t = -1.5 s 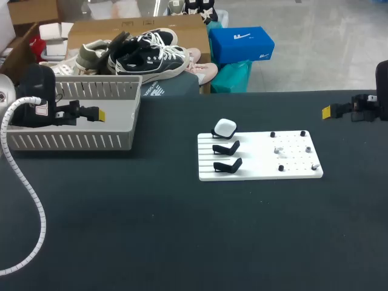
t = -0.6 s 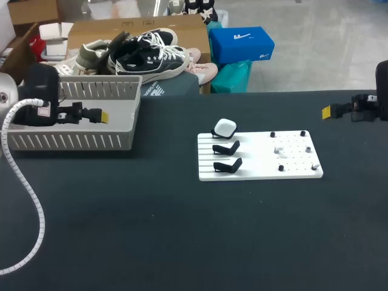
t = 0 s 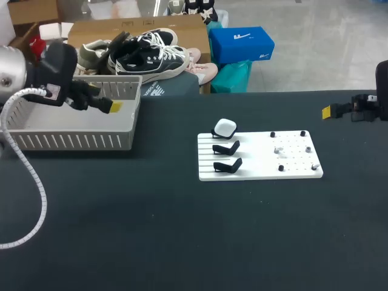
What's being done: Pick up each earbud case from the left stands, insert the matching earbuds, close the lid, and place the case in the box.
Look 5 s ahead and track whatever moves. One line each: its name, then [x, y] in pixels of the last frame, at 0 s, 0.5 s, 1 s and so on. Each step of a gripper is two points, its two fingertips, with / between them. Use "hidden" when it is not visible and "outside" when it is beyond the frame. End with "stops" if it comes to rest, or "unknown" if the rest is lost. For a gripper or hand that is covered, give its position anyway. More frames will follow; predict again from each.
robot's left gripper: [98, 93]/[118, 107] [133, 81]/[141, 105] [166, 90]/[167, 115] [189, 104]/[190, 127] [202, 111]/[204, 133] [208, 115]/[210, 131] [214, 120]/[215, 133] [217, 121]/[218, 131] [219, 123]/[221, 133] [220, 124]/[222, 133] [222, 126]/[223, 132]

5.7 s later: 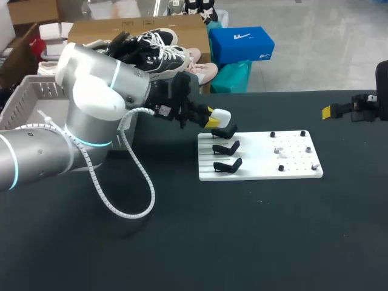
white earbud case: [220, 118] [218, 115] [220, 125] [219, 126] [221, 127] [231, 129] [240, 131] [246, 134] stops
robot's left gripper: [217, 117]/[217, 123] [215, 114]/[215, 121] [217, 124]/[217, 132] [216, 124]/[216, 132] [219, 126]/[220, 134] [237, 131]/[236, 139] [241, 129]/[241, 137] [244, 133]/[244, 140] stops
robot's right gripper: [325, 115]/[352, 117] [325, 115]/[352, 117] [325, 115]/[352, 117] [325, 115]/[352, 117] [325, 115]/[352, 117] [317, 125]/[343, 123] [301, 138]/[326, 131] [279, 142]/[305, 132] [266, 145]/[293, 135] [256, 145]/[284, 134] [253, 143]/[281, 133]

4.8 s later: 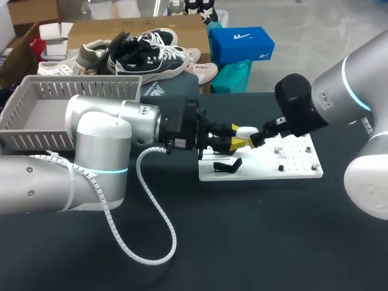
robot's right gripper: [253, 144]/[281, 134] [253, 142]/[281, 133] [253, 142]/[281, 132] [252, 139]/[281, 130] [252, 130]/[281, 121] [277, 129]/[307, 118] [306, 150]/[340, 137] [310, 168]/[338, 155] [307, 169]/[331, 157] [311, 169]/[326, 162] [312, 169]/[325, 163]

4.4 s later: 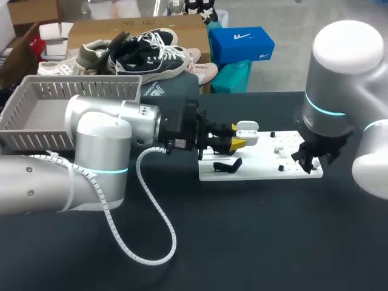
robot's right gripper: [309, 169]/[327, 160] [312, 169]/[326, 162] [312, 170]/[323, 164] [313, 169]/[323, 164] [314, 170]/[322, 166] [315, 169]/[320, 166] [318, 158]/[323, 156] [293, 139]/[299, 137] [266, 135]/[272, 132] [258, 137]/[264, 134] [254, 132]/[261, 131]

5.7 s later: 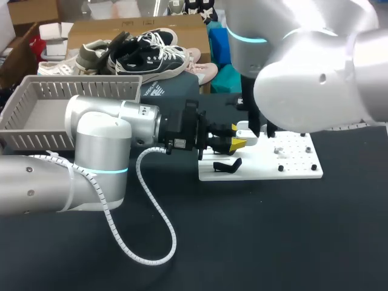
white earbud case: [247, 133] [247, 133] [247, 133] [247, 133] [247, 133] [247, 133] [247, 133] [247, 133] [247, 133] [243, 133] [237, 132]
white earbud: [263, 129] [259, 127] [254, 125] [255, 126] [253, 126] [252, 128] [251, 130] [251, 131] [251, 133] [248, 132] [242, 131]
robot's left gripper: [244, 134]/[245, 142] [244, 134]/[245, 142] [244, 134]/[245, 142] [244, 134]/[245, 142] [244, 134]/[245, 142] [244, 134]/[245, 142] [244, 134]/[245, 142] [244, 134]/[245, 142] [245, 134]/[245, 142] [241, 134]/[241, 142] [233, 133]/[233, 142]
robot's right gripper: [262, 134]/[268, 135] [257, 134]/[264, 135] [253, 128]/[259, 130] [255, 128]/[261, 130] [250, 127]/[256, 129] [250, 130]/[256, 132] [250, 132]/[256, 133] [251, 133]/[257, 134] [248, 133]/[259, 136] [253, 124]/[269, 129] [279, 128]/[295, 134]

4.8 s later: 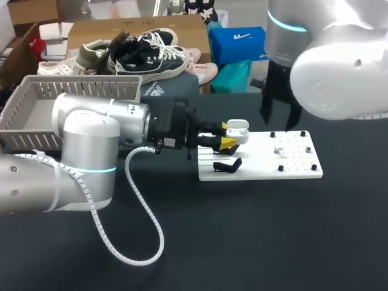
white earbud: [278, 149] [278, 149] [278, 149] [278, 149] [278, 149] [278, 149] [278, 149] [278, 148] [281, 140] [283, 124] [260, 125]
robot's right gripper: [271, 123]/[288, 129] [280, 135]/[298, 141] [279, 140]/[296, 144] [281, 142]/[297, 145] [276, 146]/[292, 150] [275, 148]/[289, 152] [276, 148]/[285, 151] [277, 148]/[283, 150] [278, 142]/[284, 144] [284, 121]/[290, 123] [258, 120]/[265, 120]

